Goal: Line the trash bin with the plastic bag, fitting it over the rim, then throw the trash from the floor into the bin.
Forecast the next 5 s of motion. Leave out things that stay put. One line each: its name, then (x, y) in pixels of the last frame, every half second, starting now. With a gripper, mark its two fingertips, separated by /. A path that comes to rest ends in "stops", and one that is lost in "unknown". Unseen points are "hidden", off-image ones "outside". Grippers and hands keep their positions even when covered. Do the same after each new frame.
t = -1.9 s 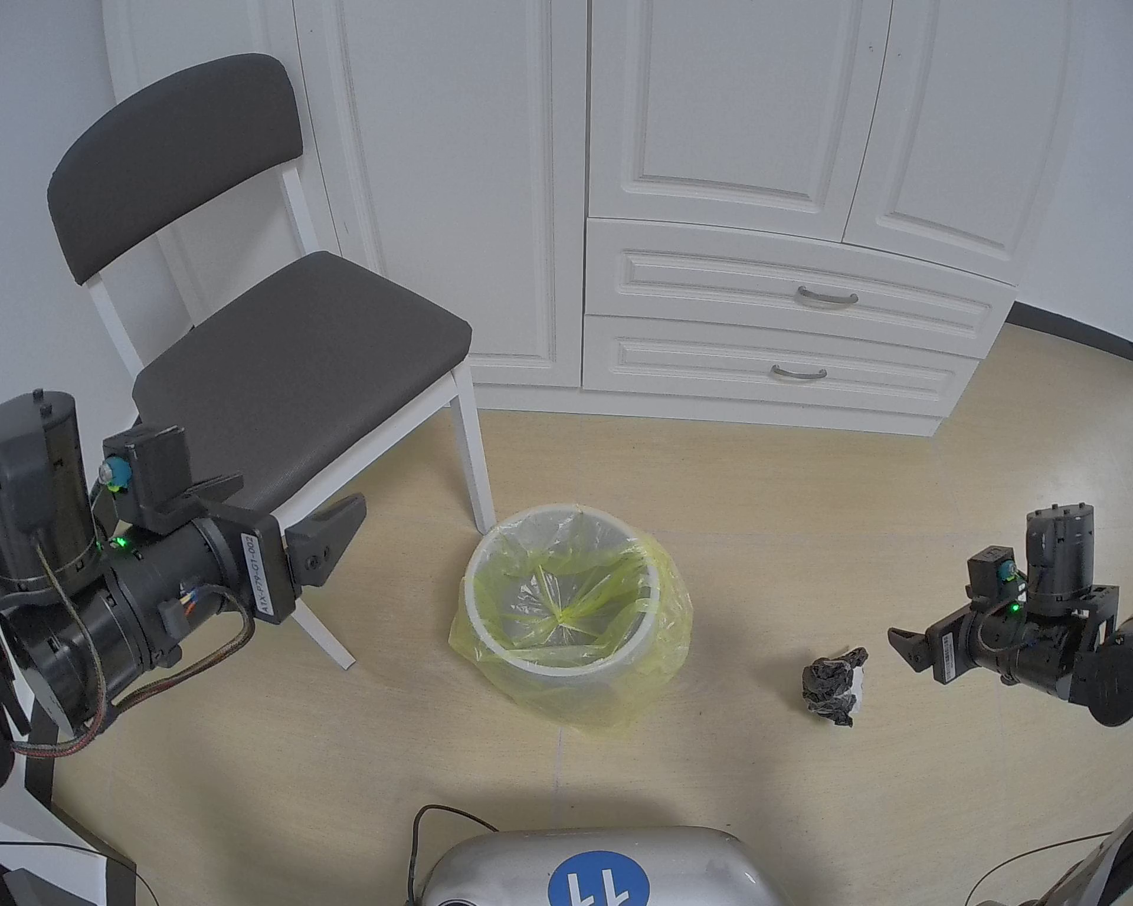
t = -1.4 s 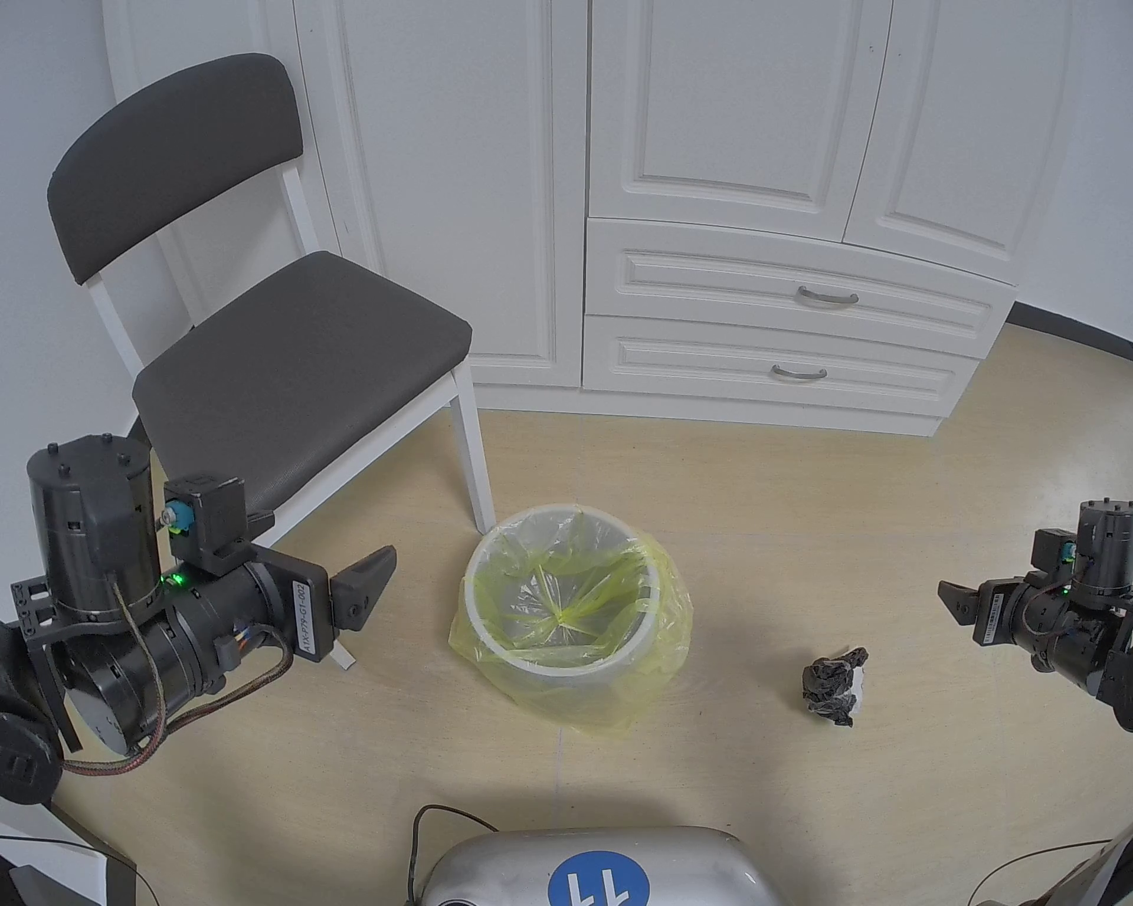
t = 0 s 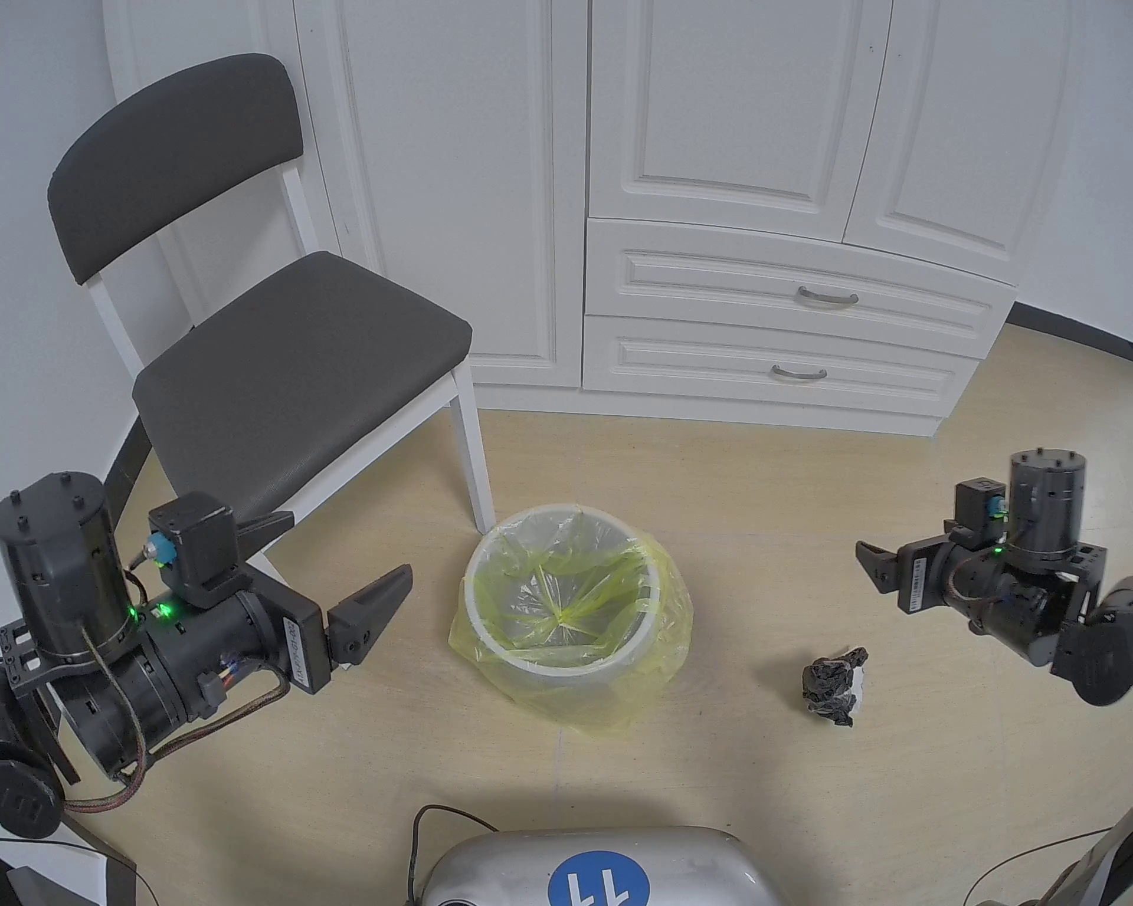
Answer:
crumpled black and white plastic trash: (834, 687) (834, 687) (834, 687) (834, 687) (834, 687) (834, 687) (836, 685) (843, 673) (852, 625) (832, 542) (748, 505)
robot's left gripper: (290, 520)/(404, 570) (245, 491)/(354, 537) (219, 488)/(322, 526) (222, 492)/(326, 530) (228, 491)/(332, 530) (239, 497)/(343, 537) (242, 500)/(346, 540) (238, 497)/(342, 541) (174, 437)/(281, 479) (101, 378)/(207, 411) (44, 339)/(140, 358)
robot's right gripper: (864, 546)/(946, 526) (814, 622)/(884, 607) (803, 670)/(866, 663) (808, 640)/(869, 646) (822, 621)/(880, 634) (815, 660)/(874, 665) (827, 668)/(859, 670) (843, 662)/(847, 663) (857, 605)/(861, 606) (885, 531)/(891, 530) (767, 482)/(774, 482)

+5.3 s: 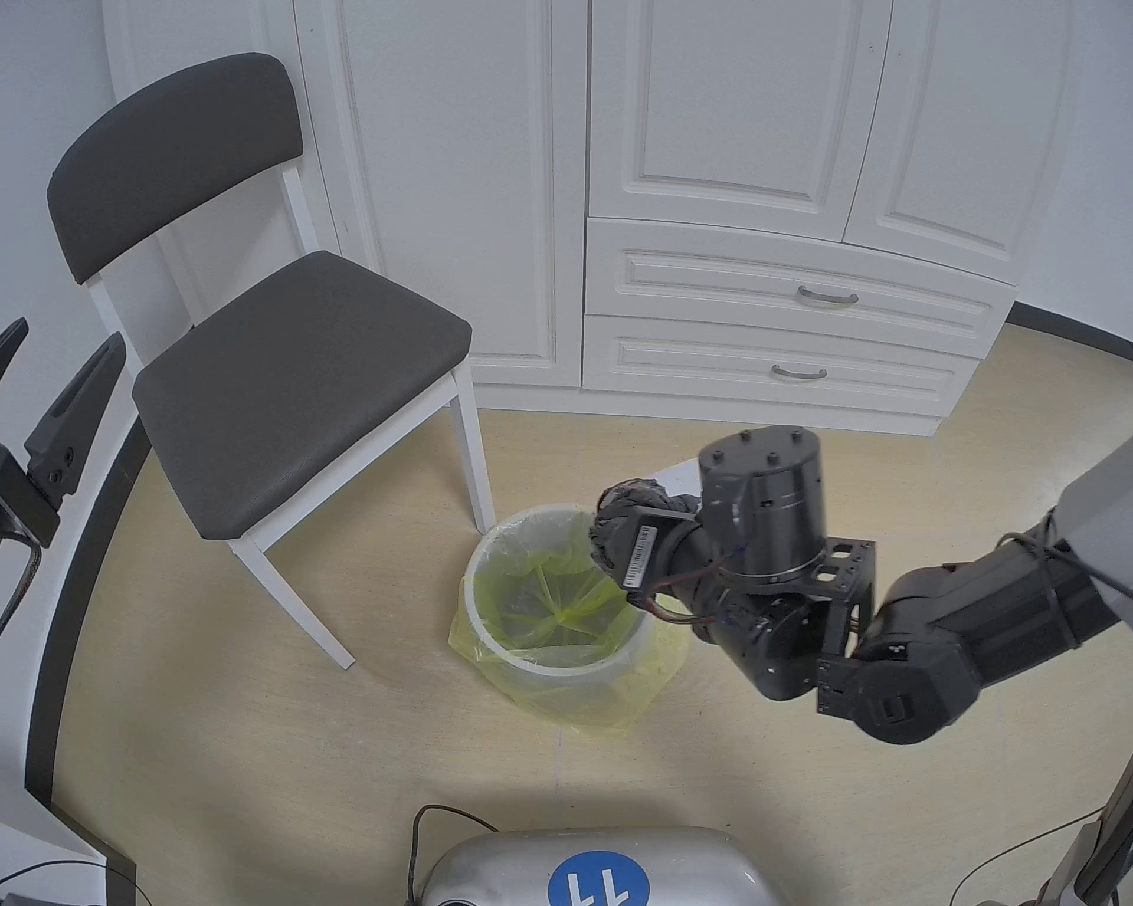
crumpled black and white plastic trash: (641, 526) (538, 591) (554, 587) (572, 611) (579, 629) (580, 633) (567, 615) (564, 626) stops
robot's left gripper: (23, 327)/(114, 340) (5, 315)/(91, 322) (7, 316)/(93, 325) (16, 324)/(105, 337) (18, 326)/(107, 339) (23, 330)/(114, 346) (23, 326)/(114, 340) (40, 344)/(136, 363) (50, 350)/(148, 373) (51, 350)/(150, 373) (60, 354)/(160, 379)
robot's right gripper: (653, 513)/(660, 514) (561, 547)/(566, 551) (572, 544)/(576, 548) (588, 576)/(592, 580) (600, 614)/(604, 617) (607, 633)/(611, 636) (584, 578)/(588, 581) (577, 605)/(582, 608) (580, 629)/(585, 631) (571, 593)/(575, 596) (567, 612)/(571, 614)

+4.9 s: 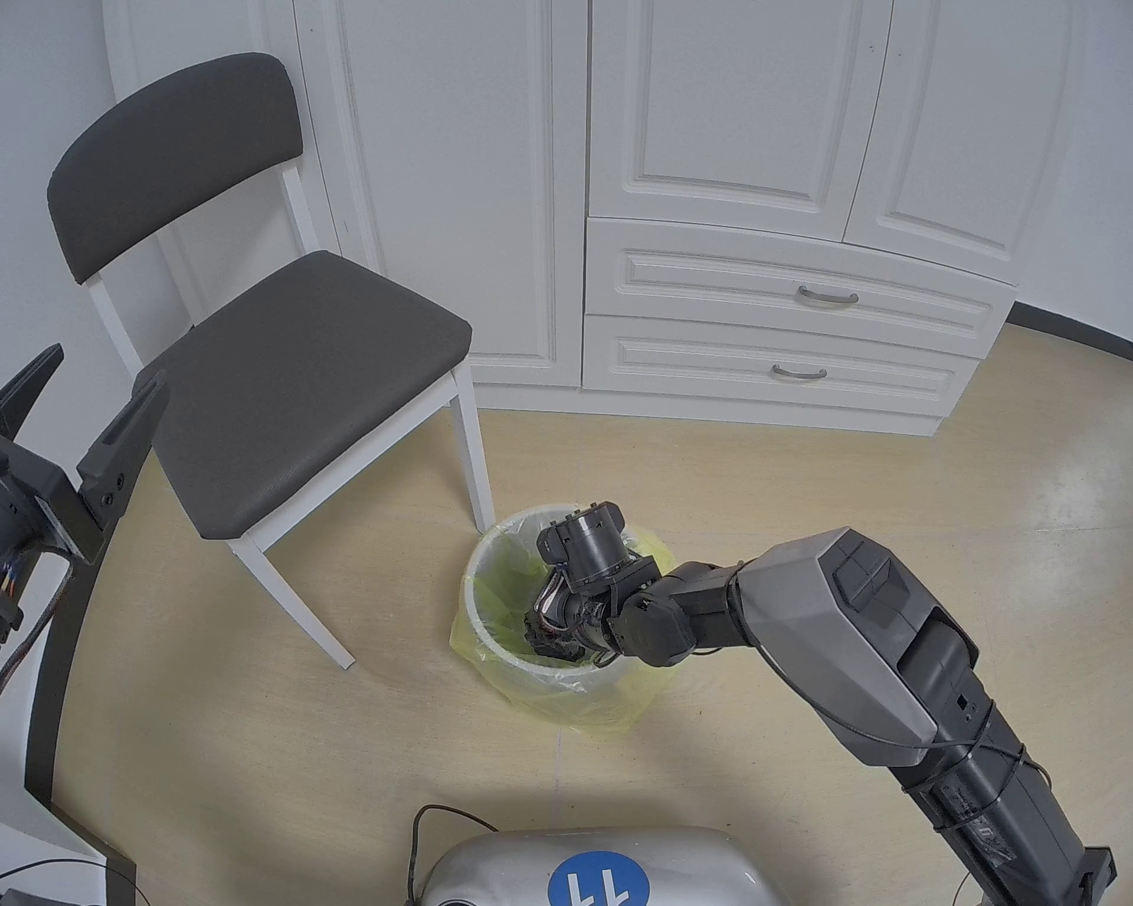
robot's left gripper: (58, 353)/(158, 378) (71, 359)/(173, 386) (74, 362)/(177, 391) (76, 366)/(179, 396) (75, 366)/(179, 396) (74, 366)/(179, 399) (66, 360)/(169, 391) (57, 354)/(158, 382) (60, 353)/(162, 379) (34, 344)/(130, 346) (49, 360)/(144, 367)
robot's right gripper: (565, 603)/(569, 606) (574, 631)/(578, 633) (567, 609)/(572, 611) (568, 609)/(572, 611) (534, 592)/(604, 627) (538, 583)/(611, 617) (539, 610)/(631, 608) (614, 522)/(711, 480) (747, 472)/(834, 434) (825, 454)/(905, 454) (913, 475)/(988, 496)

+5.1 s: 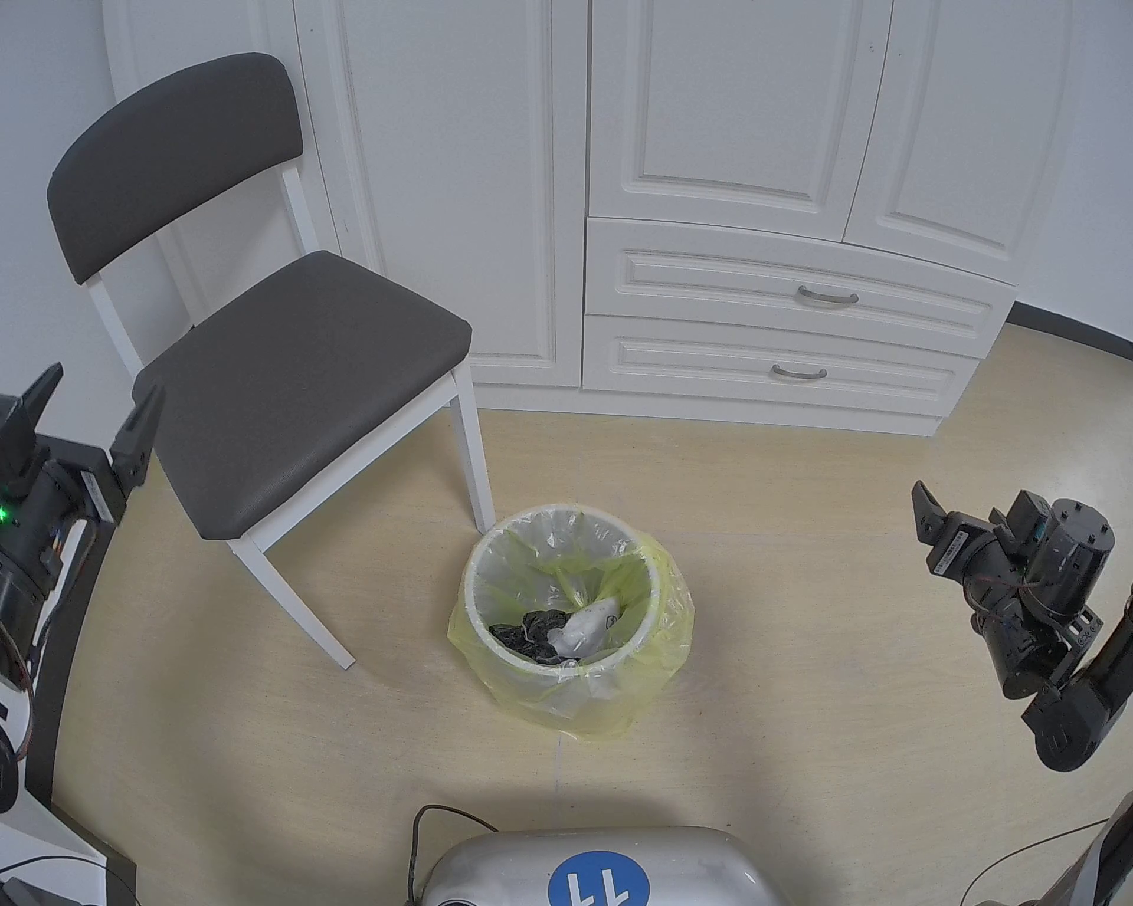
robot's left gripper: (58, 374)/(154, 386) (74, 486)/(160, 489) (64, 545)/(141, 543) (56, 629)/(131, 640) (8, 646)/(71, 661) outside/(43, 682) outside/(2, 704) outside outside/(24, 720) (32, 746)/(113, 786) (56, 763)/(138, 807)
robot's right gripper: (921, 487)/(992, 513) (952, 523)/(1022, 551) (1025, 497)/(1094, 525) (1098, 549)/outside outside outside outside outside outside outside outside

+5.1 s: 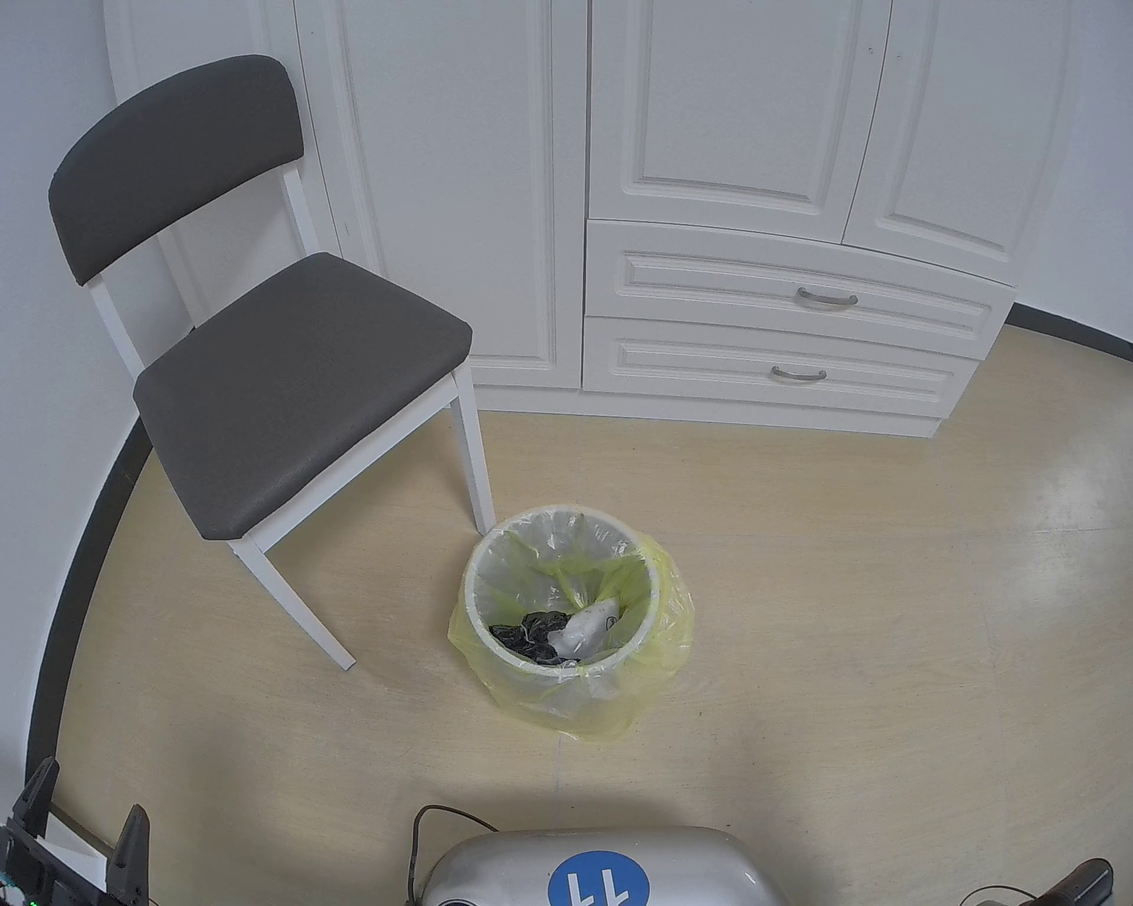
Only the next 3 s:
robot's right gripper: outside (1098, 727)/outside (1073, 751)/outside (1066, 759)/(1131, 711) (1067, 758)/outside (1059, 766)/(1119, 728) (1051, 774)/(1114, 731)

